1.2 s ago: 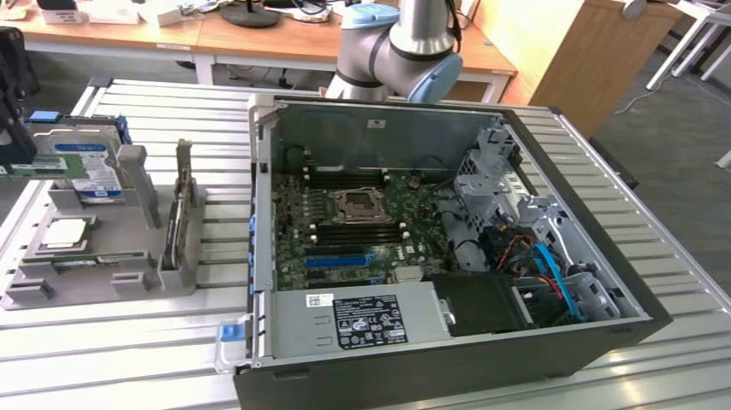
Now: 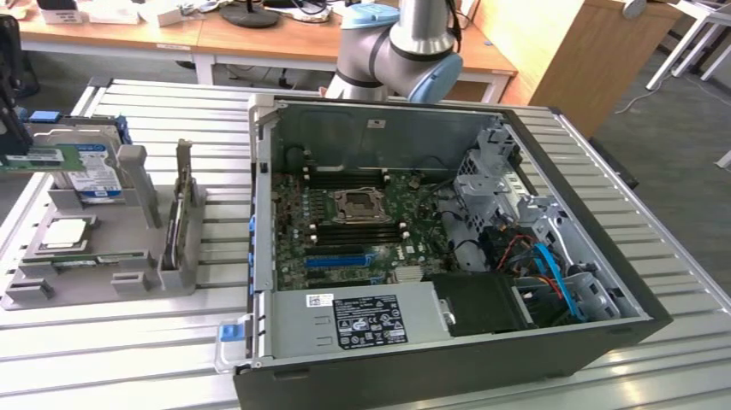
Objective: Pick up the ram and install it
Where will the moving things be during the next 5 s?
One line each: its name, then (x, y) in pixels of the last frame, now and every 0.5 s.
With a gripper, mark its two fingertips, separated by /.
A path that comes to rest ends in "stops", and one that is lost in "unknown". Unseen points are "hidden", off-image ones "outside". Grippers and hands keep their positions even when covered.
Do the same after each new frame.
green RAM stick: (0, 157) (8, 157) (17, 158) (25, 158) (33, 158) (46, 159) (60, 159) (73, 159) (85, 159) (96, 159) (107, 159)
gripper: (15, 154)/(17, 149) (24, 154)/(26, 149) (33, 154)/(35, 150) (42, 155)/(45, 150) (51, 155)/(54, 150) (66, 155)/(68, 151) (80, 156)/(83, 151) (95, 156)/(97, 151) (108, 156)/(111, 151) (122, 156)/(124, 151) (134, 156)/(137, 151)

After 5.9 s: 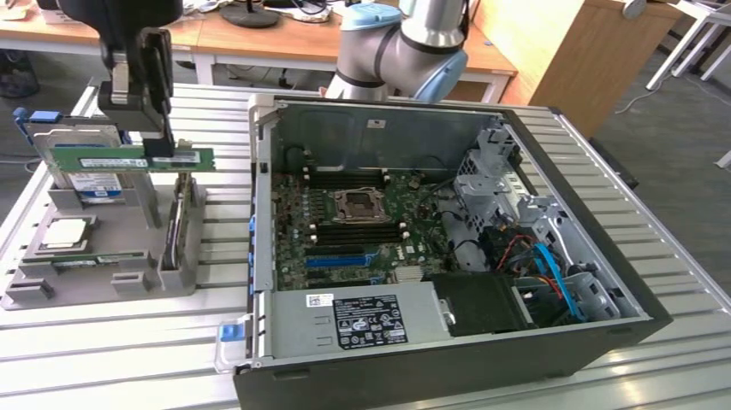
green RAM stick: (134, 159) (147, 159) (159, 159) (173, 159) (186, 159) (196, 159) (209, 159) (226, 159) (248, 159) (267, 159) (285, 159)
gripper: (160, 156)/(161, 151) (172, 156)/(174, 151) (184, 156)/(185, 152) (197, 157)/(198, 152) (211, 157)/(212, 153) (222, 157)/(223, 153) (234, 157)/(236, 153) (251, 157)/(252, 153) (273, 157)/(274, 153) (292, 157)/(293, 153) (311, 157)/(312, 153)

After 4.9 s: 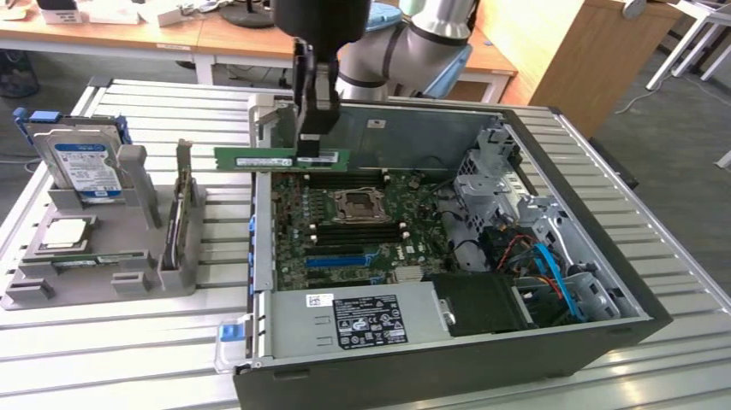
green RAM stick: (281, 159) (302, 159) (324, 160) (345, 160) (363, 161) (377, 161) (387, 162) (386, 160) (385, 158) (384, 153) (382, 146)
gripper: (307, 157)/(308, 153) (328, 158)/(328, 153) (349, 158)/(349, 154) (370, 158)/(370, 154) (388, 158)/(388, 154) (403, 158)/(403, 154) (412, 158)/(412, 154) (412, 158)/(412, 153) (410, 155)/(410, 151) (408, 150)/(408, 146) (405, 144)/(405, 140)

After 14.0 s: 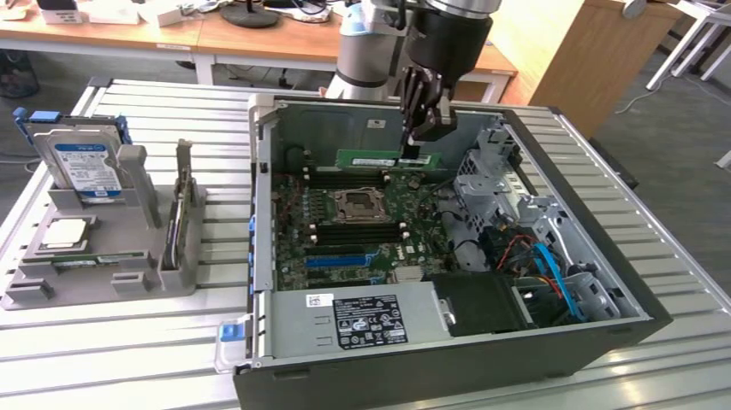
green RAM stick: (387, 161) (386, 164) (386, 167) (385, 171) (384, 174) (383, 177) (383, 180) (382, 182) (382, 183) (381, 186) (380, 189)
gripper: (409, 158)/(409, 154) (408, 162)/(408, 157) (407, 165)/(407, 160) (406, 168)/(406, 164) (405, 172)/(405, 167) (403, 176)/(403, 171) (403, 178)/(403, 174) (402, 181)/(402, 176) (402, 182)/(402, 177) stops

